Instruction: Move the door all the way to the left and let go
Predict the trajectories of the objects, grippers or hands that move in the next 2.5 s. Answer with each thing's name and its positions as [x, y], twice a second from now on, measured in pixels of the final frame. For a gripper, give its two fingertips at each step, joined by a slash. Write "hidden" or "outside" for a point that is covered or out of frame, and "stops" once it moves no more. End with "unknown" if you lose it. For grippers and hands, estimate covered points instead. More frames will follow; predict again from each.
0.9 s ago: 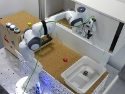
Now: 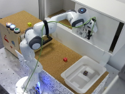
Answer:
white sliding cabinet door: [94, 27] [94, 27] [93, 27] [93, 26] [92, 26] [91, 25]
gripper: [92, 32]/[86, 28] [91, 31]/[87, 29] [90, 30]/[88, 29] [90, 30]/[88, 29] [89, 29]/[87, 28] [88, 29]/[86, 28]

